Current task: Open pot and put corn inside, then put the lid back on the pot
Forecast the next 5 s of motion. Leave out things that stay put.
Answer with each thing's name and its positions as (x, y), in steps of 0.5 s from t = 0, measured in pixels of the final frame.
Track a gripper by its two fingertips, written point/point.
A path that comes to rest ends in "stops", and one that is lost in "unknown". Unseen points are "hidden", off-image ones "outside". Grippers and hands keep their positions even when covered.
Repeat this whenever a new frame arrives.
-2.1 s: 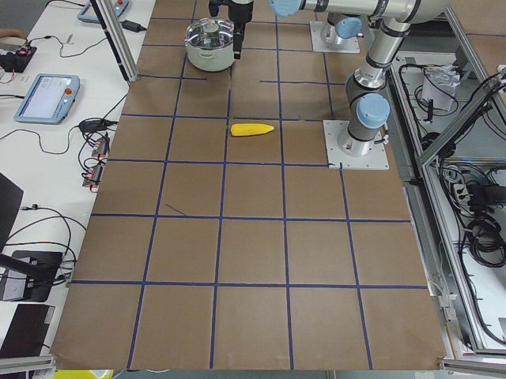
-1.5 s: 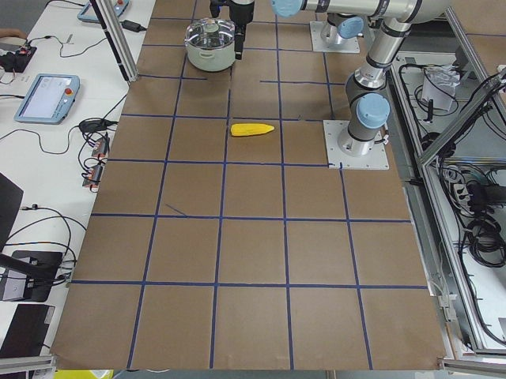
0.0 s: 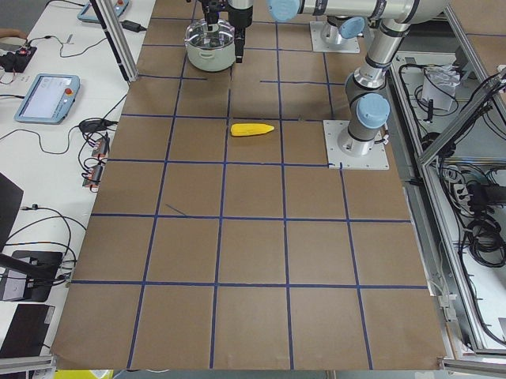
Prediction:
yellow corn cob: (251, 130) (251, 130) (251, 130) (251, 130) (251, 130) (251, 130) (251, 129) (251, 127) (238, 96) (225, 64) (218, 43)
glass pot lid: (210, 33) (210, 33) (215, 15) (222, 0) (232, 0) (241, 0) (249, 0) (249, 0) hidden hidden hidden
robot's left gripper: (239, 62)/(239, 46) (239, 62)/(240, 46) (239, 63)/(239, 48) (233, 92)/(234, 75) (235, 118)/(236, 102) (241, 131)/(240, 114) (244, 135)/(242, 118) (245, 135)/(244, 127) (230, 107)/(230, 103) (215, 66)/(216, 62) (210, 42)/(211, 38)
robot's right gripper: (211, 30)/(208, 22) (211, 29)/(209, 23) (215, 16)/(213, 10) outside outside stops

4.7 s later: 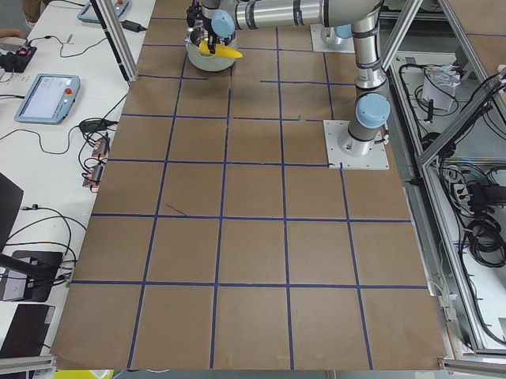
yellow corn cob: (220, 51) (216, 37) (214, 34) (213, 37) (212, 40) stops
robot's left gripper: (212, 54)/(213, 50) (208, 37)/(209, 33) (204, 33)/(205, 29) (201, 36)/(203, 25) (198, 42)/(201, 27) (209, 62)/(211, 46) (225, 66)/(227, 51) stops
robot's right gripper: outside outside outside outside outside outside (221, 13)/(218, 8) (213, 18)/(211, 13) (212, 23)/(210, 17) (212, 26)/(210, 20) (211, 27)/(209, 21)

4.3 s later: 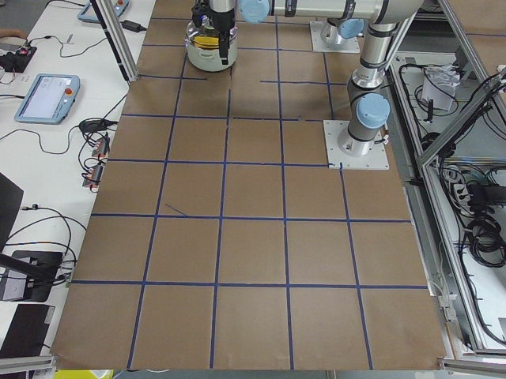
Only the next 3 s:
robot's right gripper: (212, 25)/(210, 19) (212, 27)/(209, 21) (211, 28)/(209, 22) (212, 29)/(209, 23) (210, 29)/(208, 23) (208, 22)/(204, 11) (225, 7)/outside

